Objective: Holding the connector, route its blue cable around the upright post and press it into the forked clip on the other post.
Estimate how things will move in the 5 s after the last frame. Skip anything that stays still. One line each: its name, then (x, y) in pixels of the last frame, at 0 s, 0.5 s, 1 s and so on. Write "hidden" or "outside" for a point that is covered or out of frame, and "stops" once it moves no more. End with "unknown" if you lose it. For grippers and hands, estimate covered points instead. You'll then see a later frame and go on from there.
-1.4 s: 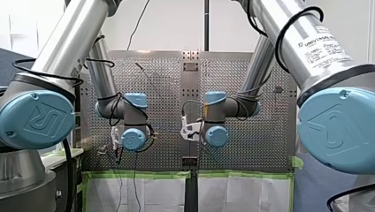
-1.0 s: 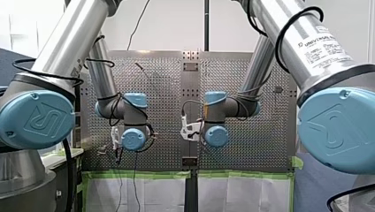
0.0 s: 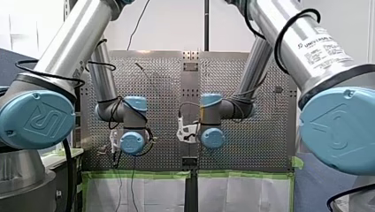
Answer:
thin blue cable with connector: (133, 178) (131, 182) (126, 181) (124, 175) (128, 162) (136, 149) (134, 139) (131, 134) (129, 132) (128, 133) (126, 134)
robot's left gripper: (147, 134) (147, 134) (141, 138) (137, 129) (137, 112) (140, 88) (136, 67) (131, 52) (127, 47) (121, 56) (112, 59)
robot's right gripper: (197, 127) (189, 150) (198, 152) (200, 133) (195, 106) (195, 79) (193, 64) (189, 62) (184, 54) (183, 54) (183, 59)

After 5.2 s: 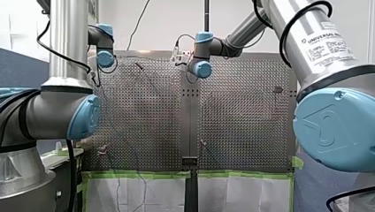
thin blue cable with connector: (125, 134) (125, 138) (127, 140) (131, 142) (136, 142) (143, 144) (146, 146) (149, 148) (151, 149) (152, 148) (154, 146)
robot's left gripper: (108, 60) (116, 67) (120, 76) (123, 76) (128, 82) stops
robot's right gripper: (183, 61) (185, 63) (187, 68) (186, 77) (187, 92) (190, 108) (193, 117) (199, 132) (205, 155) (214, 168) (223, 183)

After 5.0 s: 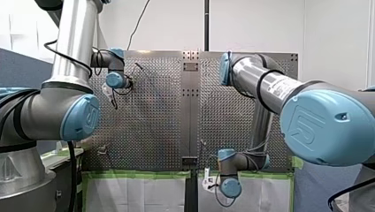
thin blue cable with connector: (154, 146) (155, 145) (156, 144) (156, 142) (156, 139) (156, 135) (154, 132) stops
robot's right gripper: (223, 183) (229, 203) outside (233, 200) (237, 186) (239, 172) (238, 154) (233, 135) (235, 137) (233, 144) (233, 146)

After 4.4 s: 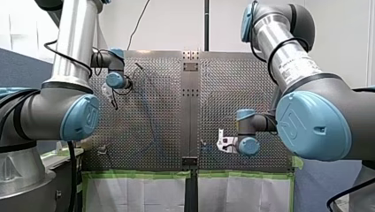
robot's left gripper: (128, 84) (127, 84) (118, 77) (111, 59) (112, 36) (123, 32) (127, 49) (129, 58) (126, 60) (122, 59) (122, 59)

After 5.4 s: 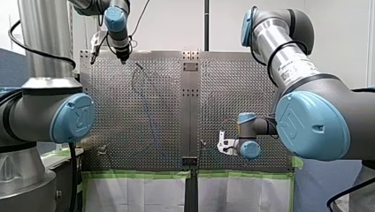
robot's left gripper: (124, 58) (137, 56) (147, 65) (151, 73) (147, 77) (152, 72) (151, 72) (146, 74) (146, 78) (142, 80) (136, 79)

